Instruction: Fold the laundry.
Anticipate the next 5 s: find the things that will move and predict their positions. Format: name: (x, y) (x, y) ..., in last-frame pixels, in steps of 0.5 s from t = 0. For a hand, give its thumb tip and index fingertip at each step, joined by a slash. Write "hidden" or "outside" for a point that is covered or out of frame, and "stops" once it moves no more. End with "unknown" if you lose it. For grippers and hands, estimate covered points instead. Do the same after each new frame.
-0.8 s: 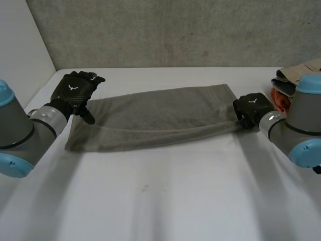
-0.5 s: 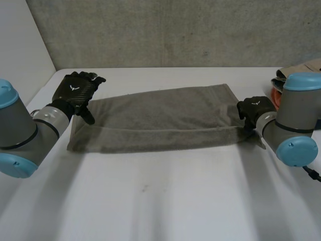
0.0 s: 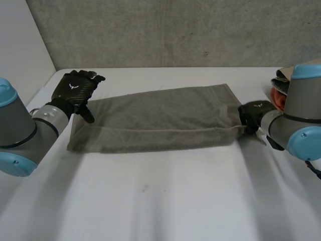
gray towel: (161, 121) (164, 97) (167, 103) (144, 76) (141, 99) (137, 118) stops
left black robot hand: (92, 122)/(104, 79) (114, 134)/(128, 98) (94, 83)/(99, 76) (78, 72)/(82, 65) (89, 85)/(94, 60) (91, 96)/(97, 57) (88, 129)/(99, 94) (86, 155)/(100, 124) (87, 147)/(100, 122) (89, 142)/(101, 122) (90, 149)/(101, 127)
right black robot hand: (249, 134)/(244, 124) (226, 54)/(217, 36) (238, 44)/(231, 30) (230, 65)/(225, 53) (223, 100)/(218, 88) (218, 128)/(212, 115) (218, 132)/(212, 120) (219, 136)/(212, 124) stops

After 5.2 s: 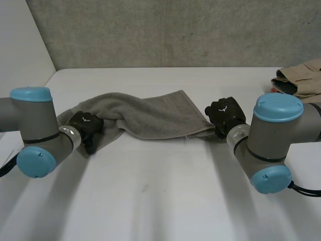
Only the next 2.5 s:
gray towel: (136, 119) (138, 118) (148, 118) (161, 119) (161, 65) (165, 103)
left black robot hand: (91, 153)/(102, 130) (88, 141)/(98, 131) (76, 119)/(84, 112) (62, 95)/(68, 87) outside (70, 144)/(77, 134)
right black robot hand: (220, 138)/(213, 124) (220, 138)/(213, 125) (236, 119)/(228, 106) (257, 95)/(248, 82) (273, 27)/(265, 17) (267, 110)/(258, 98)

